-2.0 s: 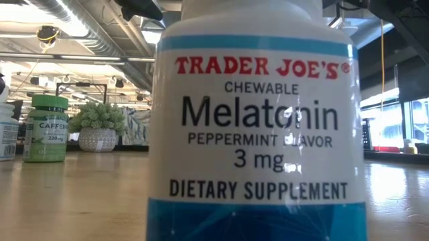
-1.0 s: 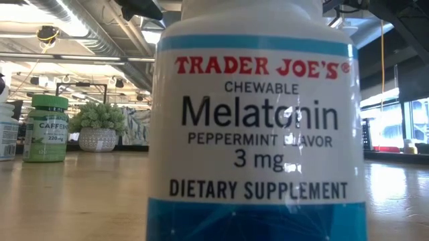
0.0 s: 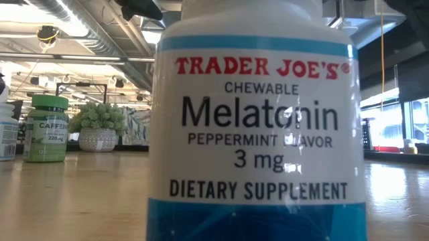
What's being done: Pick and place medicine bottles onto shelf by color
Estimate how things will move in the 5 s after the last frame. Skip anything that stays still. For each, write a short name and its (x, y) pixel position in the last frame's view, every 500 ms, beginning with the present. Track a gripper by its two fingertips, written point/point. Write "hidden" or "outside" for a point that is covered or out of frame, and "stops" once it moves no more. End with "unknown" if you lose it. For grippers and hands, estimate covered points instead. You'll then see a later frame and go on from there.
robot's left gripper: (161, 16)/(161, 15) (150, 21)/(150, 20) (120, 15)/(120, 14) (68, 17)/(67, 14) (50, 4)/(49, 1) (43, 2)/outside (44, 3)/outside (55, 11)/(54, 8) (47, 26)/(46, 23) (40, 42)/(39, 40) (47, 41)/(46, 38)
robot's right gripper: (262, 110)/(262, 110) (257, 55)/(257, 55) (256, 21)/(256, 21) (260, 4)/(260, 5) (260, 2)/(260, 4) outside (258, 5)/(256, 18) (236, 12)/(236, 28) (226, 14)/(226, 29) (223, 22)/(223, 38) (258, 53)/(268, 67)

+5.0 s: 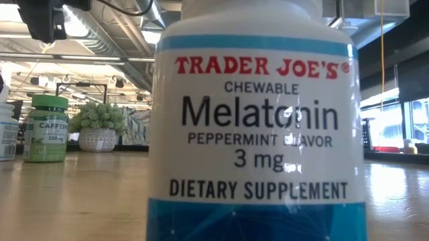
robot's left gripper: (47, 41)/(46, 38) (55, 40)/(54, 38) (57, 46)/(56, 44) (63, 49)/(62, 47) (63, 48)/(62, 46) (63, 48)/(62, 46) (63, 48)/(62, 46) (63, 48)/(62, 46) (68, 46)/(67, 44) (101, 11)/(99, 8) (101, 10)/(98, 8)
robot's right gripper: (258, 53)/(268, 67) (263, 49)/(267, 64) (282, 43)/(278, 58) (284, 9)/(278, 28) (268, 21)/(264, 40) (278, 47)/(275, 64) (289, 98)/(282, 108) (297, 123)/(288, 129) stops

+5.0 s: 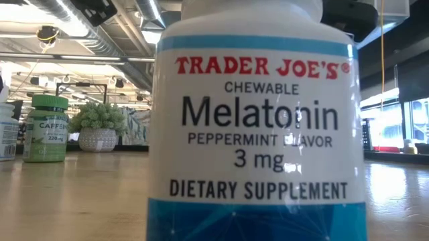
robot's left gripper: (101, 10)/(98, 8) (101, 10)/(98, 8) (101, 10)/(98, 8) (101, 10)/(98, 8) (101, 11)/(98, 8) (101, 10)/(98, 8) (101, 11)/(98, 8) (114, 19)/(112, 17) (128, 27)/(127, 25) (136, 37)/(136, 36) (138, 41)/(138, 40)
robot's right gripper: (294, 120)/(286, 127) (294, 119)/(287, 127) (288, 116)/(280, 126) (288, 137)/(280, 141) (284, 152)/(280, 153) (278, 151)/(277, 152) (258, 110)/(261, 116) (249, 92)/(255, 97) (255, 103)/(263, 106) (273, 108)/(280, 108) (284, 106)/(293, 107)

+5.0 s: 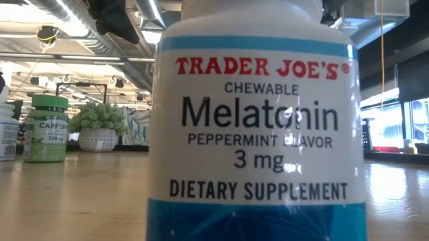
robot's right gripper: (284, 106)/(293, 107) (282, 112)/(293, 113) (277, 104)/(284, 105) (275, 116)/(279, 116) (283, 123)/(285, 121) (287, 126)/(289, 125) (284, 126)/(286, 124) (283, 125)/(286, 124) (282, 132)/(285, 131) (284, 134)/(288, 131) (289, 134)/(292, 131)

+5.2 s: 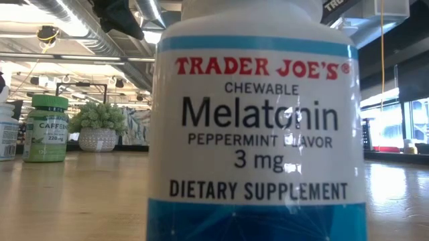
robot's right gripper: (289, 128)/(293, 125) (277, 95)/(283, 95) (257, 98)/(263, 99) (253, 113)/(254, 113) (264, 132)/(265, 132) (271, 135)/(271, 135) (264, 131)/(264, 131) (273, 133)/(273, 133) (278, 135)/(278, 135) (267, 130)/(267, 130) (274, 129)/(274, 129)

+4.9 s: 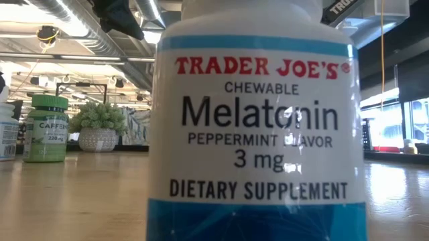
robot's left gripper: (143, 37)/(143, 36) (142, 37)/(143, 36) (140, 33)/(140, 32) (125, 15)/(125, 12) (47, 28)/(45, 24) (40, 27)/(38, 24) (43, 31)/(41, 28) (43, 31)/(41, 28) (43, 31)/(41, 28) (52, 26)/(50, 23) (63, 19)/(61, 16)
robot's right gripper: (271, 129)/(271, 129) (270, 127)/(270, 127) (260, 60)/(260, 60) (266, 8)/(266, 8) (277, 2)/(277, 2) (275, 3)/(276, 6) outside outside outside outside outside

